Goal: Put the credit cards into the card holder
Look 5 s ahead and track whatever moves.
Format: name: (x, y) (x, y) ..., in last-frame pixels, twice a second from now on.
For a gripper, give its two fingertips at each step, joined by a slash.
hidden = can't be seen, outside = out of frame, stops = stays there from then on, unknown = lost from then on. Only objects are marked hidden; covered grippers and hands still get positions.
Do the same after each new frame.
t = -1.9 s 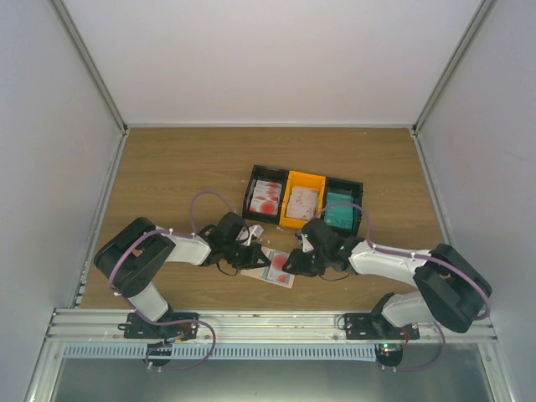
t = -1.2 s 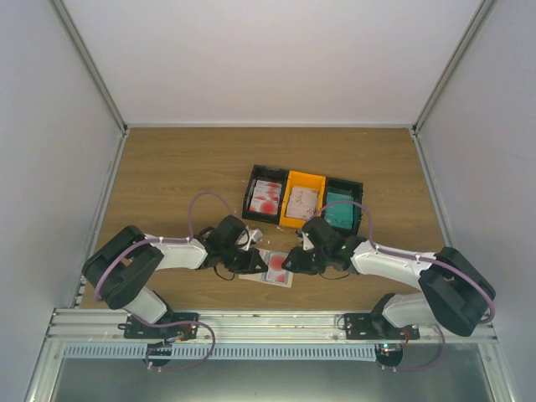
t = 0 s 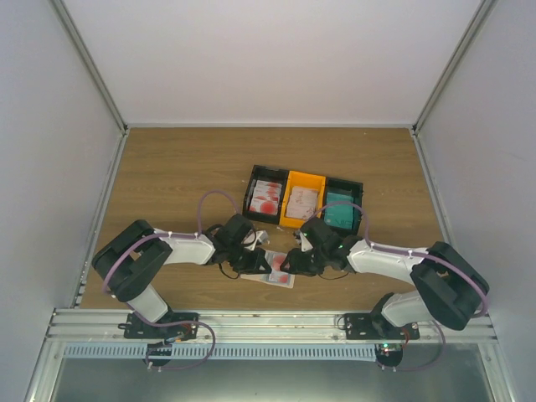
red and white credit card: (280, 268) (279, 266) (276, 263) (272, 262) (264, 261) (258, 261) (255, 262) stops
robot's left gripper: (269, 271)/(270, 271) (269, 271)/(270, 271) (269, 271)/(270, 271) (266, 268)/(269, 268) (256, 265)/(261, 265) (243, 251)/(249, 250) (242, 251)/(250, 250) (250, 253)/(259, 253) (245, 232)/(257, 232) (252, 227)/(258, 227) (254, 225)/(260, 224)
robot's right gripper: (281, 268)/(290, 270) (279, 267)/(286, 268) (274, 264)/(281, 266) (273, 264)/(280, 265) (268, 259)/(276, 260) (256, 257)/(265, 258) (258, 257)/(269, 258) (289, 242)/(304, 242) (293, 188)/(304, 181) (294, 207)/(303, 198) (293, 208)/(301, 200)

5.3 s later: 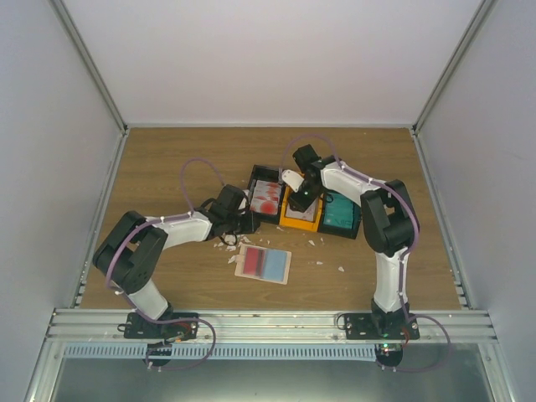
white patterned credit card: (302, 203) (302, 203) (302, 203) (302, 203) (302, 203) (302, 203) (302, 203) (301, 204) (298, 205) (296, 206) (289, 215)
robot's right gripper: (292, 209)/(300, 201) (290, 212)/(296, 206) (290, 215)/(295, 210) (289, 219)/(293, 214) (287, 218)/(294, 211) (293, 210)/(302, 201) (292, 213)/(300, 204) (290, 214)/(295, 208) (290, 225)/(295, 219) (292, 220)/(294, 217) (295, 200)/(296, 200)

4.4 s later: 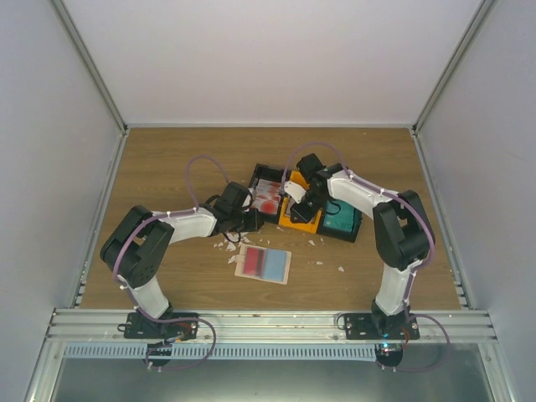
white patterned credit card: (297, 204) (290, 214) (282, 224) (276, 233) (272, 242) (268, 251) (265, 256) (262, 256) (256, 258) (250, 259) (251, 262)
robot's left gripper: (256, 222)/(263, 222) (256, 221)/(264, 220) (248, 212)/(263, 211) (244, 229)/(260, 228) (235, 257)/(247, 255) (232, 263)/(243, 262) stops
robot's right gripper: (292, 221)/(295, 219) (295, 204)/(296, 204) (290, 203)/(290, 202) (268, 234)/(268, 234) (271, 256)/(271, 256) (269, 254)/(269, 254) (267, 254)/(267, 254) (263, 252)/(264, 252) (255, 256)/(255, 256) (252, 258)/(255, 259) (248, 259)/(260, 261)

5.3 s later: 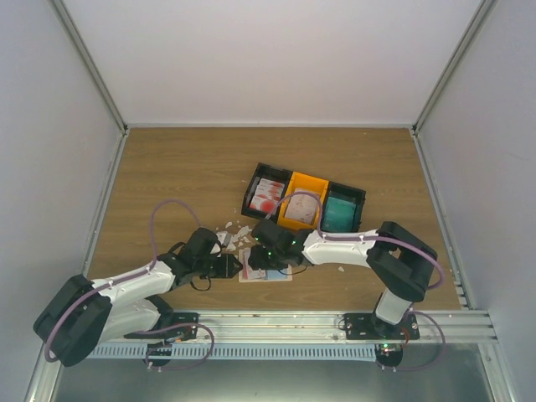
teal credit card: (339, 215) (339, 215) (339, 215) (339, 215) (339, 215) (335, 212) (322, 207) (318, 206) (318, 206) (318, 207) (314, 209)
black and orange three-bin tray: (303, 203) (303, 203) (303, 203) (303, 203) (303, 203) (298, 201) (287, 197) (283, 195) (283, 195) (282, 195) (278, 195)
robot's left gripper: (233, 267)/(242, 267) (237, 269)/(245, 269) (239, 270)/(245, 270) (231, 263)/(241, 263) (242, 238)/(253, 239) (246, 242)/(257, 242) (247, 239)/(257, 238) (256, 231)/(265, 230) (265, 228)/(274, 228) (268, 232)/(276, 233) (265, 228)/(273, 228)
robot's right gripper: (249, 262)/(263, 262) (252, 265)/(269, 264) (249, 269)/(262, 268) (267, 244)/(282, 244) (358, 216)/(377, 227) (342, 219)/(360, 226) (324, 209)/(340, 214) (325, 180)/(341, 179) (314, 196)/(326, 190) (306, 211)/(320, 203) (300, 216)/(311, 209)

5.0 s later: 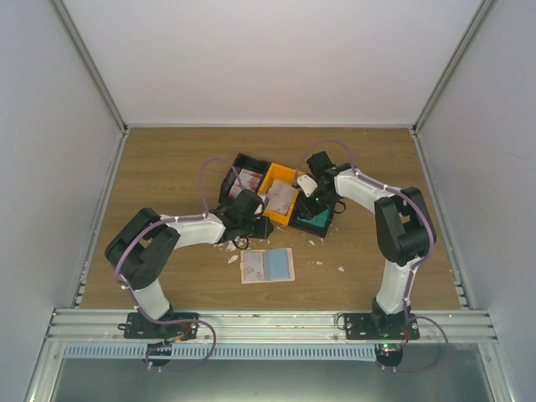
robot's left gripper: (265, 228)/(273, 229) (267, 226)/(275, 226) (267, 227)/(275, 228) (267, 227)/(275, 228) (268, 227)/(275, 228) (268, 227)/(276, 227) (269, 223)/(277, 224) (269, 220)/(278, 222) (272, 213)/(285, 215) (293, 200)/(306, 203) (304, 207)/(311, 205)
robot's right gripper: (299, 217)/(310, 210) (299, 218)/(306, 213) (297, 221)/(304, 217) (296, 227)/(303, 223) (298, 227)/(304, 223) (299, 228)/(304, 224) (301, 212)/(301, 212) (301, 212)/(302, 212) (312, 201)/(312, 201) (322, 189)/(323, 190) (316, 191)/(317, 191)

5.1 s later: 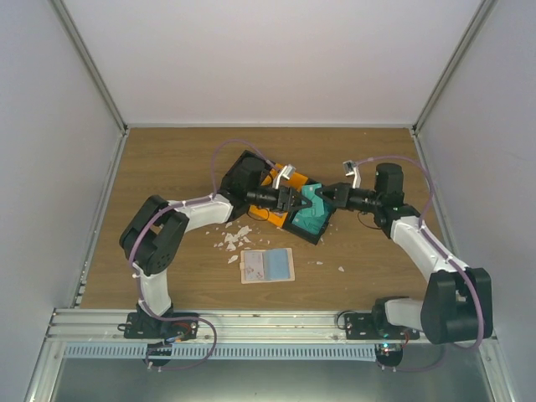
teal credit card: (312, 200) (311, 198) (309, 195) (307, 193) (308, 193) (312, 195) (318, 200) (321, 196) (317, 196) (286, 215) (272, 225)
robot's left gripper: (307, 206)/(311, 205) (311, 203)/(311, 203) (307, 196)/(307, 196) (306, 196)/(306, 196) (306, 195)/(306, 195) (310, 200)/(310, 200) (314, 205)/(316, 204) (311, 204)/(316, 200) (297, 198)/(309, 196) (271, 225)/(283, 225) (268, 224)/(271, 225)
robot's right gripper: (316, 192)/(316, 192) (316, 193)/(320, 194) (319, 201)/(321, 201) (318, 202)/(320, 202) (316, 200)/(317, 199) (320, 205)/(321, 205) (328, 206)/(328, 206) (337, 199)/(338, 199) (322, 202)/(322, 202) (290, 226)/(290, 226) (278, 234)/(278, 234)

